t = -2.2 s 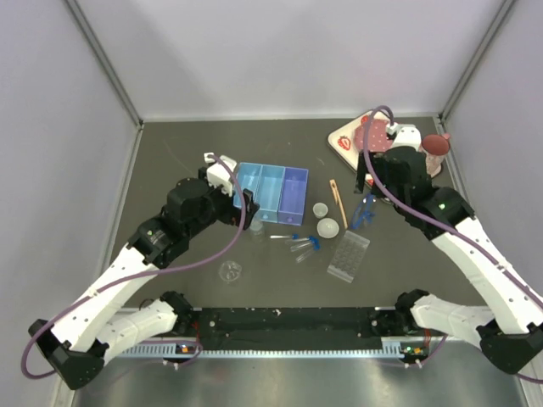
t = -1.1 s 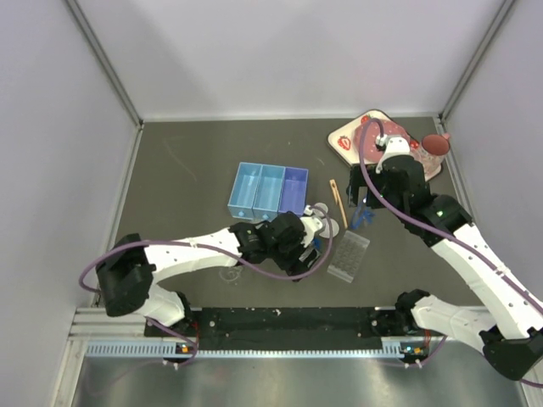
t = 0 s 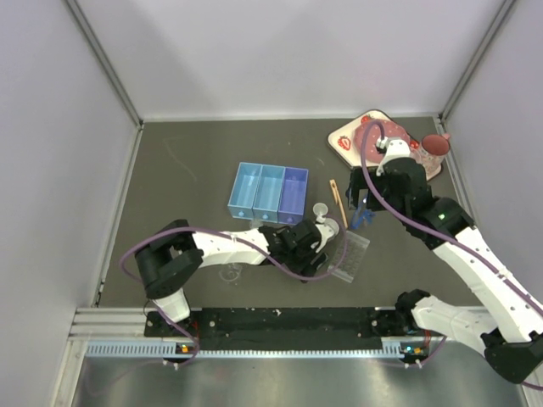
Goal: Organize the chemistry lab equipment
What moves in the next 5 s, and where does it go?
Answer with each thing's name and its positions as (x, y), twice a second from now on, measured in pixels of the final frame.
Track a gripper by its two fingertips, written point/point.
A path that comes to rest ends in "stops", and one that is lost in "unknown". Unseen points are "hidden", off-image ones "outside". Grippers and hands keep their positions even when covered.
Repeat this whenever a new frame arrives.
robot's left gripper: (297, 260)/(312, 276) (295, 252)/(309, 270) (300, 251)/(311, 264) (308, 254)/(312, 260) (305, 258)/(305, 258) (303, 250)/(303, 250) (302, 263)/(302, 263) (304, 260)/(304, 260) (305, 260)/(305, 261) (302, 254)/(302, 255) (302, 257)/(302, 257)
robot's right gripper: (348, 192)/(381, 189) (348, 193)/(380, 190) (348, 193)/(381, 190) (349, 194)/(381, 190) (349, 195)/(381, 191) (340, 202)/(370, 195) (321, 234)/(336, 224) (321, 254)/(329, 245) (314, 250)/(320, 245) (313, 249)/(318, 245) (311, 245)/(315, 242)

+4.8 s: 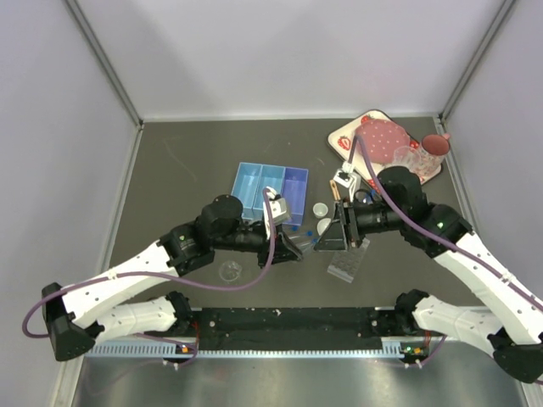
blue-capped test tube: (305, 250) (305, 248) (304, 247) (314, 241) (341, 225) hidden hidden hidden hidden hidden hidden
robot's left gripper: (302, 256)/(302, 256) (301, 257)/(301, 257) (301, 256)/(301, 256) (298, 236)/(305, 266) (269, 218)/(289, 242) (255, 220)/(278, 242) stops
robot's right gripper: (313, 247)/(317, 244) (310, 244)/(313, 241) (310, 243)/(311, 242) (312, 235)/(312, 235) (343, 213)/(344, 212) (357, 224)/(358, 224) (349, 227)/(350, 227) stops

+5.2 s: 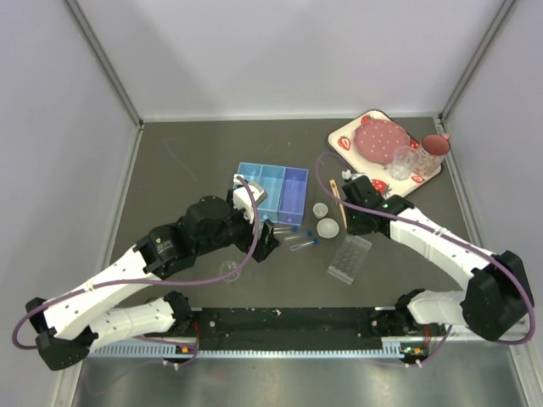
robot's left gripper: (257, 220)/(280, 241) (259, 221)/(281, 243) (262, 223)/(284, 245) (273, 252)/(291, 269) (284, 248)/(300, 264) (290, 242)/(305, 258) (295, 247)/(301, 253) (290, 254)/(292, 256) (297, 251)/(298, 253) (299, 259)/(300, 261) (299, 255)/(300, 257)
robot's right gripper: (352, 229)/(353, 229) (350, 232)/(355, 231) (346, 230)/(365, 228) (353, 210)/(374, 207) (357, 216)/(378, 212) (358, 219)/(379, 214) (359, 219)/(379, 214) (357, 220)/(378, 215) (340, 225)/(358, 220) (316, 233)/(328, 228) (309, 242)/(316, 238)

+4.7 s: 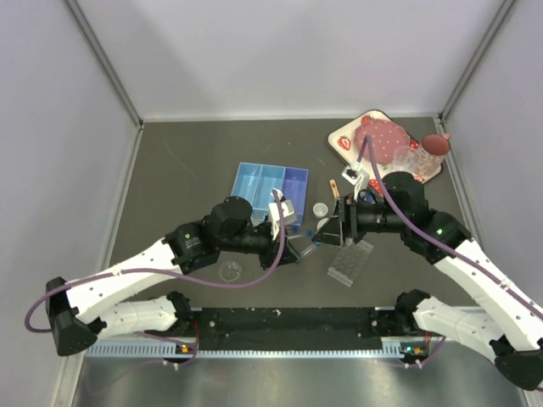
blue-capped test tube: (309, 249) (306, 248) (306, 248) (309, 245) (332, 237) hidden hidden hidden hidden (358, 242) (358, 243)
robot's left gripper: (300, 257)/(301, 260) (300, 255)/(301, 257) (298, 251)/(302, 261) (292, 235)/(305, 262) (286, 234)/(301, 260) (286, 234)/(301, 259) (285, 235)/(300, 261) (284, 237)/(299, 263) stops
robot's right gripper: (311, 238)/(321, 233) (310, 241)/(315, 239) (311, 241)/(311, 241) (315, 235)/(316, 235) (340, 228)/(341, 228) (366, 228)/(366, 228) (372, 231)/(373, 231) (368, 232)/(369, 232) (364, 232)/(365, 233) stops

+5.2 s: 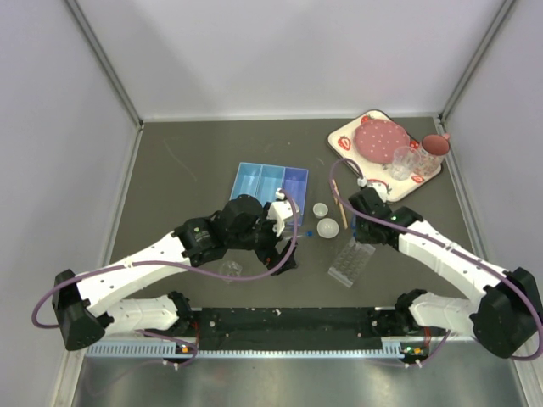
robot's right gripper: (363, 236)/(364, 236) (359, 235)/(364, 235) (354, 235)/(368, 235) (348, 223)/(361, 223) (345, 231)/(353, 229) (344, 230)/(348, 230) (342, 231)/(351, 229) (344, 231)/(351, 230) (347, 232)/(350, 232) (351, 232)/(353, 231) (353, 232)/(355, 231)

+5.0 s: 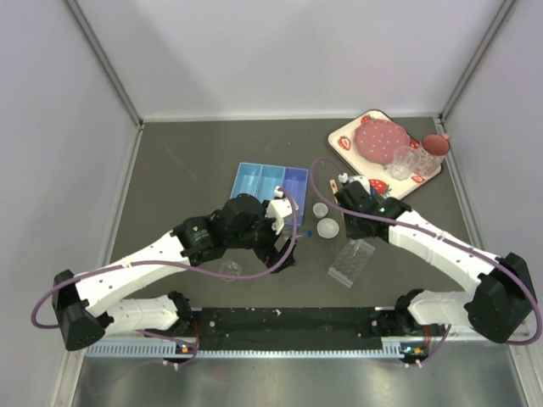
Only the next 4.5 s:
robot's left gripper: (280, 237)/(296, 262) (280, 237)/(296, 262) (280, 238)/(296, 263) (281, 238)/(296, 263) (281, 238)/(296, 263) (281, 238)/(296, 263) (284, 237)/(301, 258) (284, 237)/(303, 254) (285, 232)/(303, 247) (287, 234)/(303, 247)
robot's right gripper: (353, 232)/(355, 231) (355, 235)/(358, 235) (356, 237)/(358, 237) (353, 239)/(356, 239) (351, 239)/(355, 239) (345, 235)/(357, 234) (331, 222)/(343, 220) (333, 217)/(345, 215) (336, 220)/(349, 217) (336, 220)/(348, 217)

